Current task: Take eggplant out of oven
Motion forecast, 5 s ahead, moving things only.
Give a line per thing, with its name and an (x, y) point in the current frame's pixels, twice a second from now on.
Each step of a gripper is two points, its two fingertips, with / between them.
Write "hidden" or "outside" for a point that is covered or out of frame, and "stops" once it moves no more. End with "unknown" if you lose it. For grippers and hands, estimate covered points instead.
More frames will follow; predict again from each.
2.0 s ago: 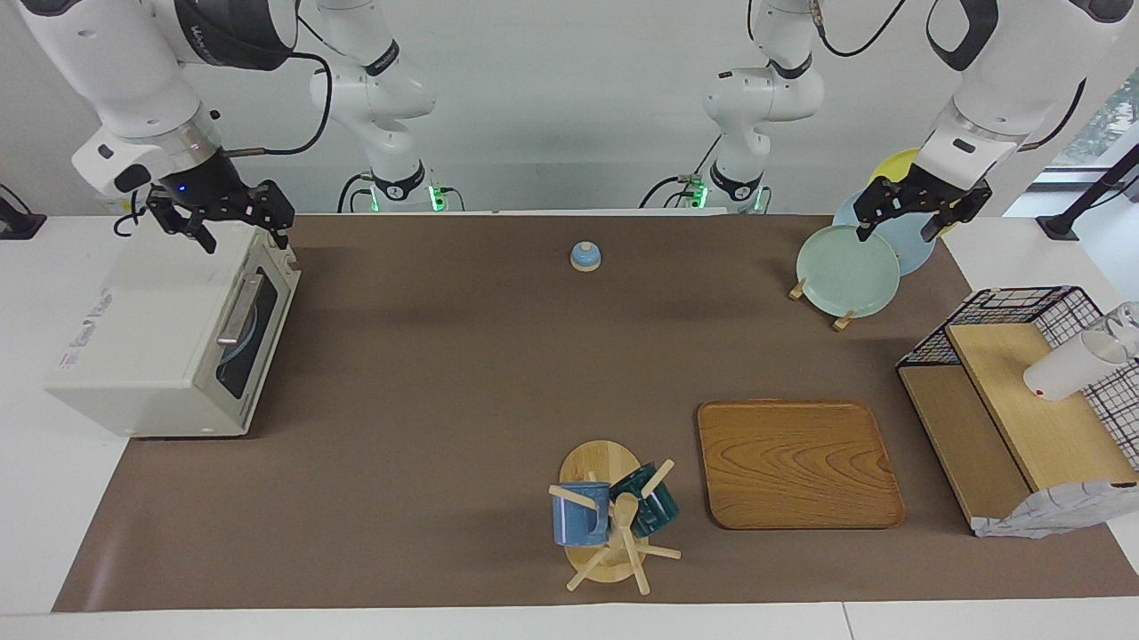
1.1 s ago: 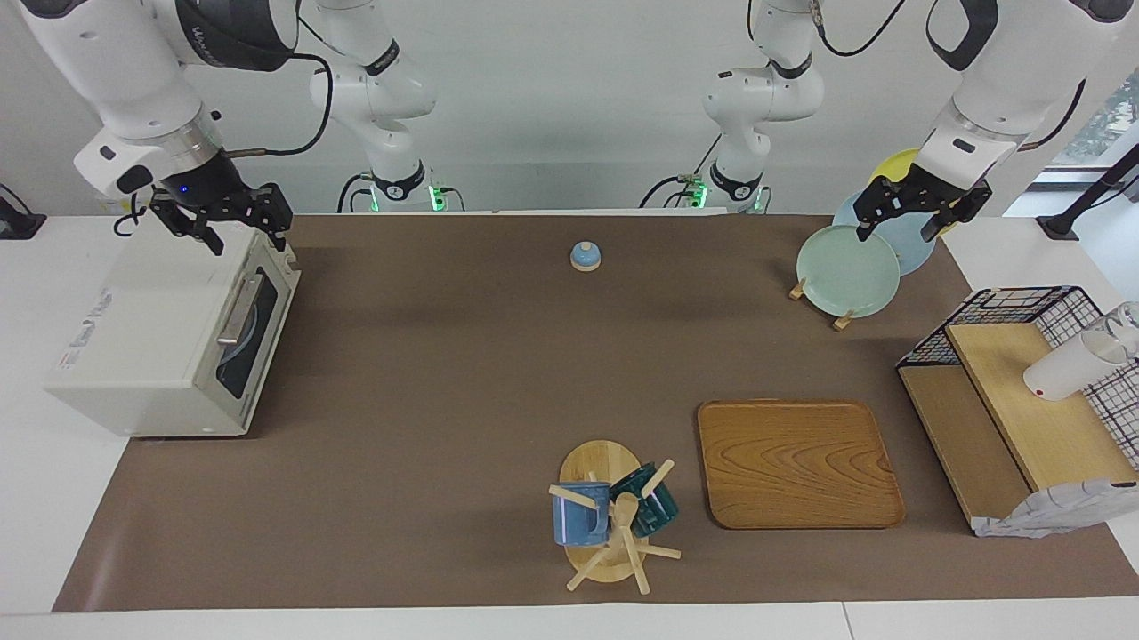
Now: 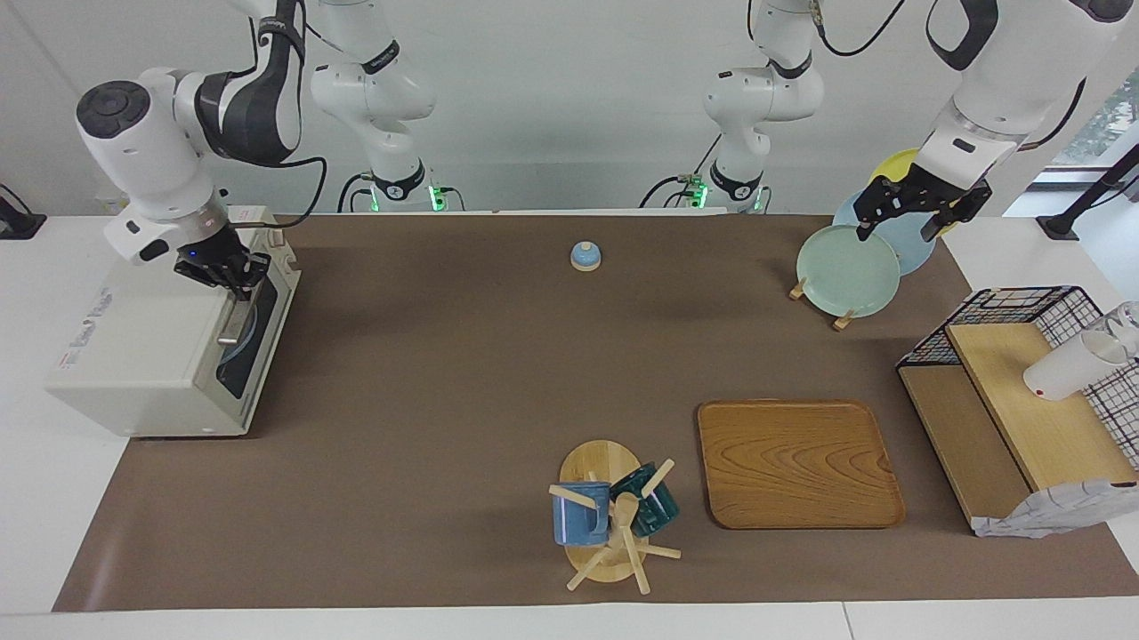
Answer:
oven door with glass window: (251, 332) (253, 334) (282, 345) (297, 354) (308, 361) stops
light blue plate: hidden hidden (231, 331) (237, 332) (243, 333) (249, 334) (251, 334) (257, 334) (255, 337) (290, 338) (429, 323)
dark purple eggplant: hidden hidden hidden (233, 325) (235, 327) (235, 329) (236, 330) (246, 333) (243, 338) (273, 338) (410, 321)
robot's right gripper: (244, 297)/(245, 297) (253, 302)/(254, 302) (317, 323)/(317, 323) (348, 351)/(348, 351) (361, 374)/(361, 374) (348, 350)/(374, 350) (298, 333)/(325, 336) (305, 336)/(324, 338) (301, 334)/(315, 335) (330, 319)/(331, 319) (472, 310)/(474, 310)

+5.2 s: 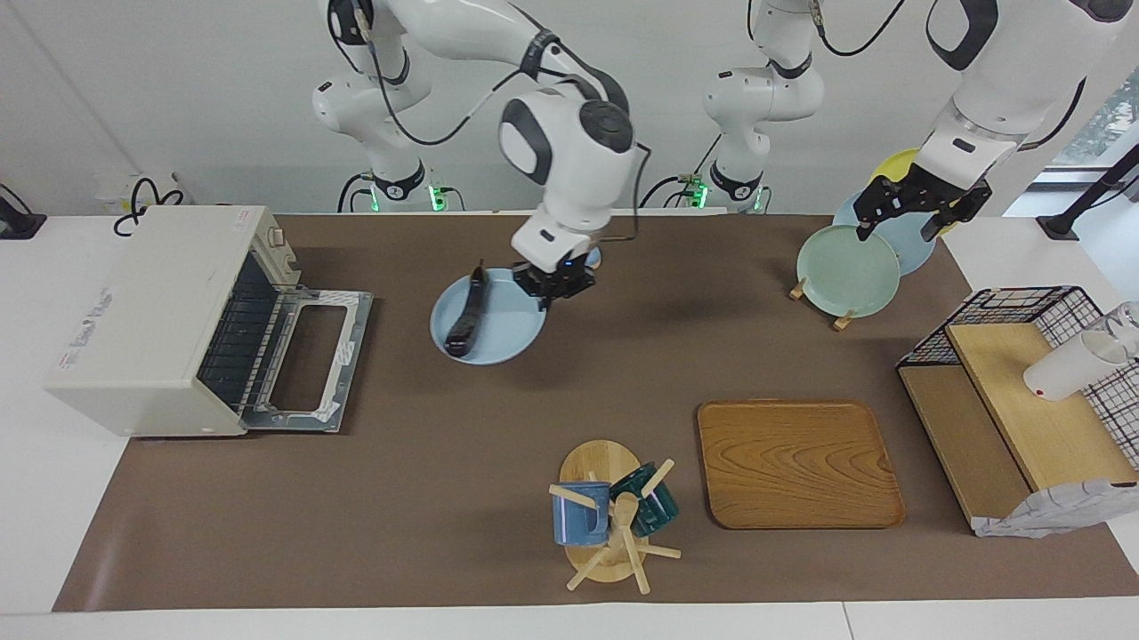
oven door with glass window: (308, 361) (308, 361) (308, 361) (308, 361) (308, 361) (308, 361) (308, 361) (301, 357) (272, 342) (253, 333) (251, 332)
light blue plate: (488, 316) (577, 331) (600, 342) (604, 349) stops
dark purple eggplant: (468, 313) (560, 328) (587, 338) (601, 345) (607, 349) (608, 350) (607, 350) (607, 350) (606, 350) (605, 352) (654, 367)
robot's left gripper: (866, 236)/(926, 235) (866, 236)/(926, 235) (866, 236)/(926, 235) (866, 236)/(926, 235) (866, 236)/(926, 235) (833, 235)/(893, 238) (669, 271)/(722, 278) (597, 332)/(644, 340) (578, 340)/(623, 349) (587, 347)/(612, 350) (623, 351)/(636, 351)
robot's right gripper: (538, 309)/(540, 309) (628, 325)/(629, 325) (647, 340)/(648, 340) (634, 342)/(655, 342) (449, 335)/(449, 335) (372, 344)/(373, 344) (365, 350)/(366, 350) (360, 344)/(360, 344) (312, 311)/(313, 311) (253, 291)/(253, 291) (247, 262)/(255, 261)

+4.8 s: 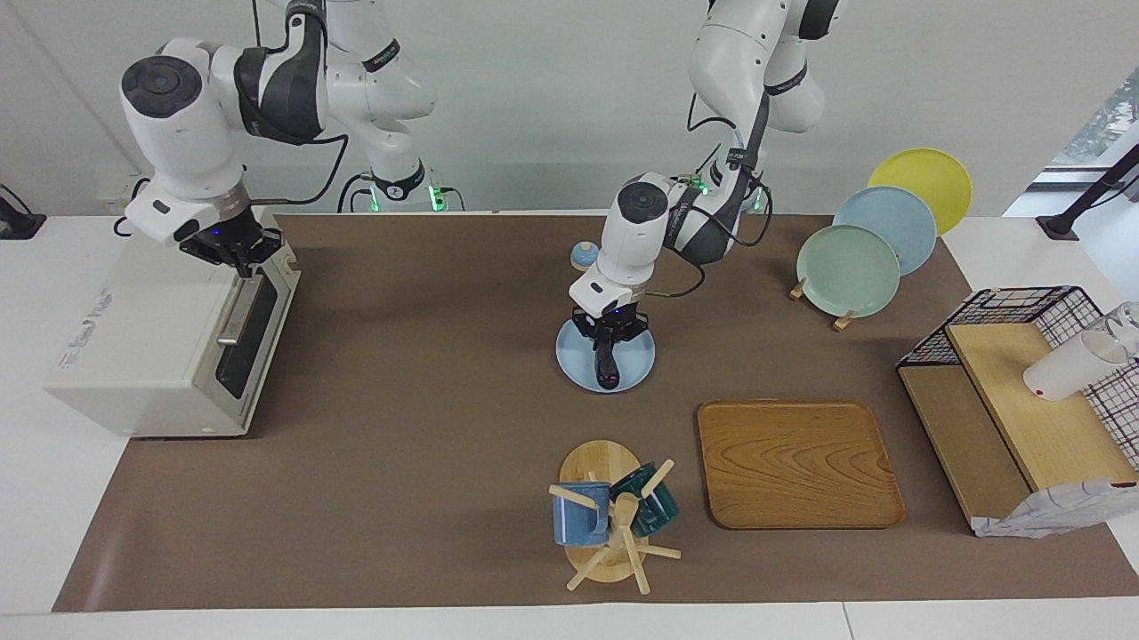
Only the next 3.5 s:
dark purple eggplant: (605, 354) (727, 387) (807, 444) (820, 462) stops
robot's left gripper: (596, 350)/(608, 351) (708, 375)/(721, 374) (793, 441)/(806, 438) (801, 457)/(817, 454) (820, 419)/(868, 409) (848, 292)/(900, 283) (818, 238)/(869, 233) (838, 242)/(894, 237)
robot's right gripper: (245, 274)/(247, 274) (247, 247)/(277, 244) (239, 249)/(303, 240) (248, 251)/(312, 244) (244, 243)/(309, 235) (230, 242)/(296, 236) stops

